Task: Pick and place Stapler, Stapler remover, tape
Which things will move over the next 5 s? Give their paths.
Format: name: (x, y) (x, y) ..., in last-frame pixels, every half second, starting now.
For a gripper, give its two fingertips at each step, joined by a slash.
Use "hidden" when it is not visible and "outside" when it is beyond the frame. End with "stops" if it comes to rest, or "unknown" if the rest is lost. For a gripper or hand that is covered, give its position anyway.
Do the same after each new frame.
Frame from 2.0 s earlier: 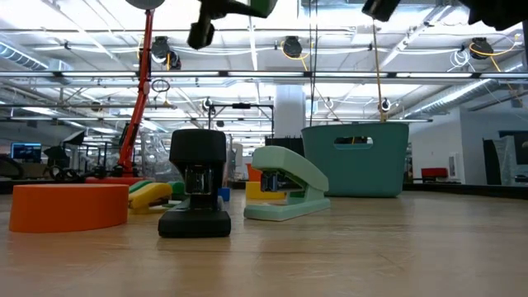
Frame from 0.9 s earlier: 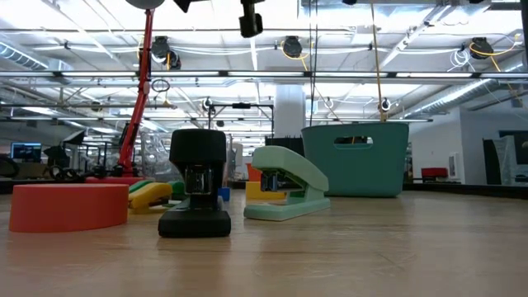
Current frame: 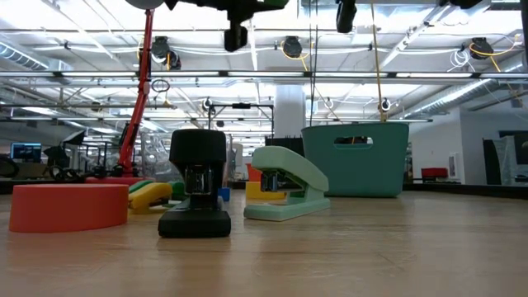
green tape roll: (276, 1) hidden hidden hidden hidden hidden (327, 42) (340, 90) hidden hidden hidden
robot's left gripper: (283, 2)/outside outside outside outside outside outside (257, 14)/outside (227, 21)/outside (218, 26)/(224, 0) (216, 23)/outside (215, 22)/outside
robot's right gripper: outside outside outside outside outside outside outside (348, 83)/(350, 85) (347, 126)/(350, 127) (364, 150)/(366, 150) (367, 165)/(370, 165)

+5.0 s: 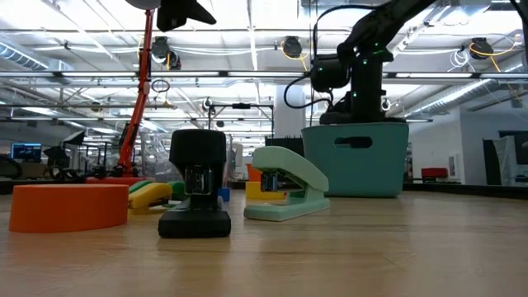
robot's left gripper: (215, 22)/outside (215, 21)/outside (218, 19)/outside (215, 22)/outside (210, 27)/(215, 3) (209, 25)/outside (229, 4)/outside outside outside outside outside
robot's right gripper: (367, 165)/(370, 165) (359, 165)/(369, 164) (330, 123)/(341, 127) (321, 52)/(329, 64) (341, 5)/(344, 27) outside/(389, 20) (510, 37)/(471, 73) (424, 107)/(389, 128) (346, 159)/(298, 156) (316, 176)/(285, 160) (329, 189)/(304, 179)

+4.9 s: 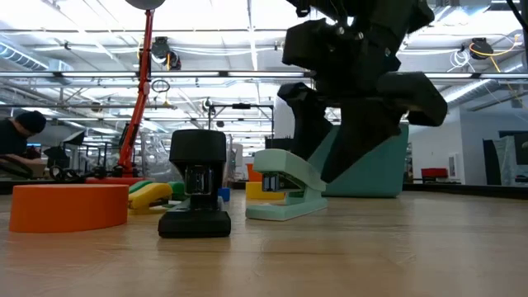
mint green stapler: (287, 186) (285, 186) (287, 186) (287, 186) (288, 187) (293, 183) (303, 142) (335, 52) (344, 47) (353, 42) (355, 38)
robot's left gripper: outside outside outside outside outside outside outside outside (296, 1)/outside (321, 15)/outside (310, 41)/outside
robot's right gripper: (327, 187)/(300, 176) (333, 190)/(319, 186) (342, 185)/(324, 182) (333, 170)/(308, 168) (327, 185)/(304, 180) (352, 212)/(336, 209) (352, 166)/(342, 170) (399, 45)/(391, 68) (416, 29)/(410, 57) stops

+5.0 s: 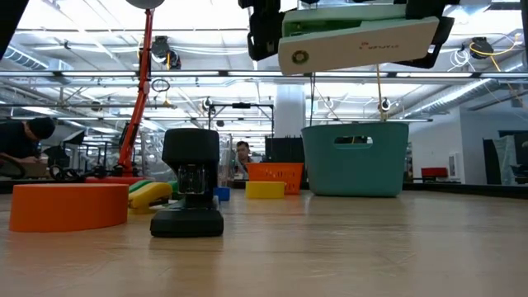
mint green stapler: (355, 38) (347, 30) (340, 10) (295, 1) (226, 74) (196, 115) (200, 142) (212, 167) (217, 176) stops
robot's left gripper: (310, 41)/outside (306, 47)/(312, 6) (292, 28)/outside (259, 12)/outside (206, 70)/(214, 63) (191, 105)/(201, 103) (201, 139)/(211, 137) (206, 172)/(218, 170) (215, 158)/(228, 154) (201, 95)/(212, 85) (133, 76)/(147, 66)
robot's right gripper: (414, 26)/(408, 54) (405, 19)/(400, 48) outside/(385, 18) outside outside outside outside outside outside outside outside

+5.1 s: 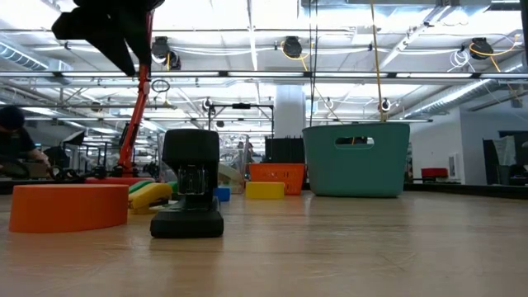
green staple remover: (142, 191) (142, 191) (142, 191) (142, 191) (142, 191) (142, 191) (143, 187) (147, 177) (172, 138) (210, 80) hidden
robot's left gripper: (134, 76)/(148, 66) (140, 79)/(154, 70) (146, 85)/(158, 77) (133, 133)/(142, 128) (133, 161)/(139, 156) (138, 170)/(149, 162) (129, 203)/(136, 202) (131, 200)/(133, 199) (164, 135)/(168, 128) (208, 89)/(213, 85) (209, 150)/(214, 148)
robot's right gripper: outside outside outside outside outside outside outside outside outside outside/(303, 9) outside

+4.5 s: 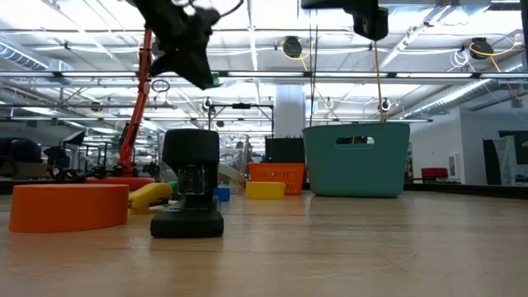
mint green stapler: (217, 176) (217, 176) (217, 176) (217, 176) (216, 176) (212, 176) (209, 176) (205, 176) stops
clear plastic bin: (204, 164) (204, 164) (204, 164) (204, 164) (203, 164) (199, 164) (195, 164) (191, 164) stops
robot's left gripper: (208, 89)/(213, 85) (209, 150)/(214, 148) (210, 182)/(216, 181) (209, 182)/(215, 181) (208, 183)/(214, 181) (204, 183)/(215, 182) (204, 185)/(210, 184) (196, 181)/(212, 180) (209, 170)/(220, 168) (206, 156)/(215, 153) (201, 160)/(214, 157)
robot's right gripper: outside/(303, 9) outside outside outside outside outside outside outside outside outside outside

